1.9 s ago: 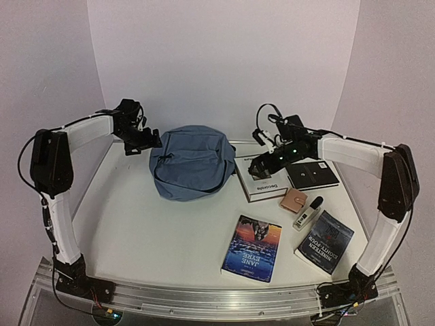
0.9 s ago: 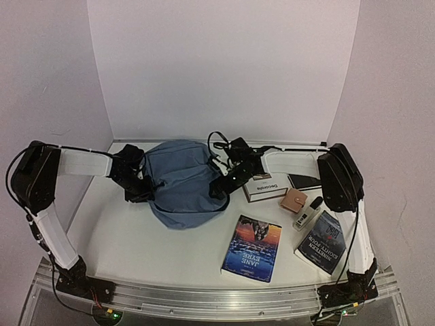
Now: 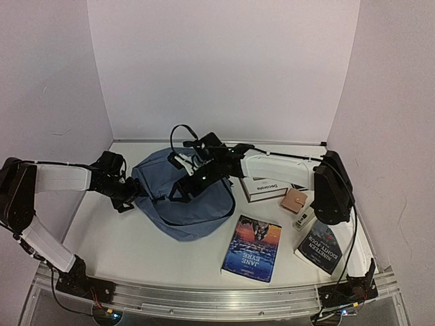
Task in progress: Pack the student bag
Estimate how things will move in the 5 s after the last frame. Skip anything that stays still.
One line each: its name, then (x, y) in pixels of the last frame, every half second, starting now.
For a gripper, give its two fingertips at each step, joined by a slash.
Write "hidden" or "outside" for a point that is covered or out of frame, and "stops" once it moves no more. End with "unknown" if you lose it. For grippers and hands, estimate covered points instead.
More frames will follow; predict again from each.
robot's left gripper: (133, 205)/(147, 194) (138, 201)/(148, 193) (138, 201)/(147, 193) (139, 201)/(147, 194) (141, 198)/(143, 197) (143, 200)/(143, 200) (143, 199)/(144, 199) (141, 199)/(141, 199) (140, 199)/(140, 198) (133, 196)/(142, 186) (132, 202)/(141, 194)
robot's right gripper: (169, 204)/(180, 194) (162, 210)/(173, 206) (158, 205)/(163, 204) (159, 203)/(159, 203) (161, 197)/(161, 197) (171, 208)/(171, 208) (174, 201)/(174, 201) (177, 227)/(177, 227) (173, 241)/(173, 241) (171, 245)/(171, 242) (180, 229)/(185, 222)

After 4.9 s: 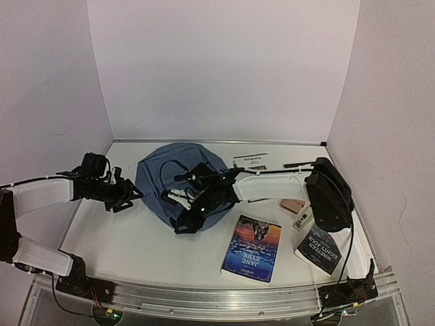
robot's left gripper: (132, 204)/(142, 195) (138, 200)/(147, 197) (166, 202)/(176, 207) (167, 211)/(177, 218) (169, 215)/(177, 223) (171, 216)/(173, 217) (166, 204)/(166, 204) (152, 194)/(152, 194) (139, 187)/(139, 187) (137, 182)/(138, 182) (124, 185)/(139, 175)
robot's right gripper: (175, 238)/(180, 228) (195, 220)/(200, 217) (196, 224)/(201, 222) (196, 225)/(201, 222) (196, 225)/(201, 222) (196, 226)/(201, 223) (196, 228)/(201, 225) (192, 231)/(194, 228) (194, 229)/(194, 229) (191, 235)/(193, 230) (176, 200)/(181, 195)

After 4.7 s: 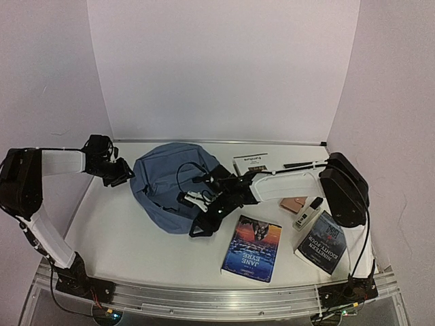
blue backpack: (179, 187) (179, 188) (179, 188) (179, 188) (180, 189) (184, 189) (184, 190) (184, 190) (170, 188) (167, 185) (166, 189)
robot's left gripper: (127, 179)/(134, 175) (130, 196)/(144, 185) (134, 202)/(149, 191) (135, 201)/(149, 191) (137, 200)/(141, 197) (127, 200)/(136, 192) (138, 201)/(153, 190) (147, 209)/(152, 206) (131, 202)/(131, 201) (121, 189)/(125, 185) (119, 208)/(132, 195)
robot's right gripper: (190, 240)/(194, 230) (173, 200)/(179, 196) (171, 219)/(176, 216) (169, 218)/(170, 217) (171, 225)/(171, 225) (183, 225)/(183, 225) (174, 225)/(174, 225) (175, 229)/(175, 229) (196, 227)/(196, 227) (191, 235)/(191, 235) (167, 237)/(167, 237)

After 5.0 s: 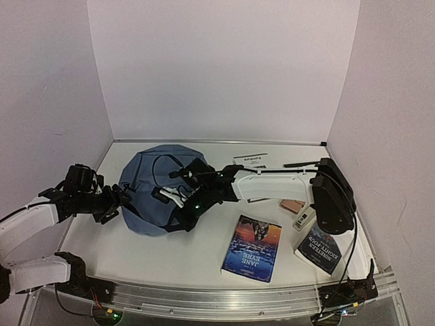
robot's left gripper: (118, 211)/(130, 198) (120, 222)/(130, 210) (116, 211)/(116, 211) (112, 203)/(116, 199) (133, 193)/(149, 190) (163, 210)/(177, 219) (173, 215)/(173, 215) (174, 214)/(174, 214) (177, 208)/(188, 215) (143, 202)/(158, 202) (132, 217)/(147, 213)
robot's right gripper: (166, 237)/(166, 237) (165, 237)/(165, 237) (176, 243)/(176, 243) (199, 217)/(199, 217) (190, 214)/(190, 214) (194, 209)/(194, 209) (195, 201)/(195, 201) (208, 182)/(208, 182) (206, 177)/(215, 175) (196, 186)/(205, 177) (179, 229)/(182, 215)

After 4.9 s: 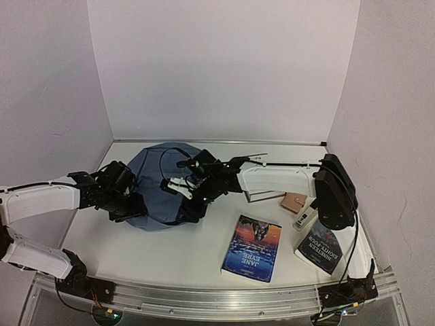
blue backpack: (167, 186) (167, 186) (167, 187) (167, 187) (167, 187) (166, 187) (166, 186) (169, 185) (175, 184) (180, 184) (179, 184)
robot's left gripper: (132, 215)/(146, 212) (138, 218)/(151, 214) (142, 220)/(155, 215) (143, 224)/(152, 221) (143, 226)/(150, 223) (141, 226)/(150, 222) (128, 216)/(144, 205) (121, 216)/(141, 207) (136, 226)/(149, 222) (133, 215)/(150, 208) (119, 187)/(140, 180)
robot's right gripper: (176, 226)/(180, 211) (182, 230)/(184, 219) (181, 232)/(185, 217) (181, 231)/(185, 216) (180, 229)/(183, 215) (178, 224)/(178, 224) (172, 198)/(172, 198) (178, 156)/(178, 156) (203, 159)/(203, 159) (201, 168)/(215, 168) (197, 149)/(212, 148)

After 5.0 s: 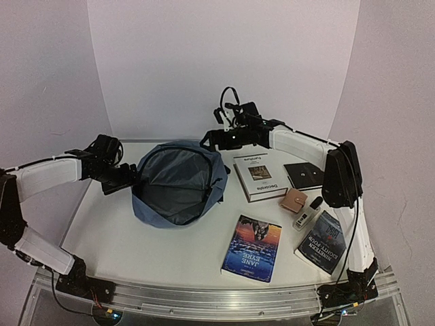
blue backpack: (179, 184) (179, 184) (175, 194) (173, 193) (172, 191) stops
robot's left gripper: (119, 187)/(140, 180) (141, 167)/(154, 166) (141, 177)/(141, 177) (137, 175)/(137, 175) (134, 188)/(138, 186) (117, 164)/(134, 155) (140, 164)/(160, 156) (153, 177)/(171, 168) (151, 169)/(170, 158) (164, 156)/(181, 144) (213, 165)/(230, 156)
robot's right gripper: (197, 149)/(212, 148) (196, 175)/(209, 175) (202, 187)/(202, 187) (200, 173)/(200, 173) (200, 185)/(207, 185) (211, 151)/(228, 149) (270, 147)/(286, 148) (275, 179)/(289, 178) (275, 183)/(288, 181) (274, 166)/(286, 167) (266, 175)/(277, 179)

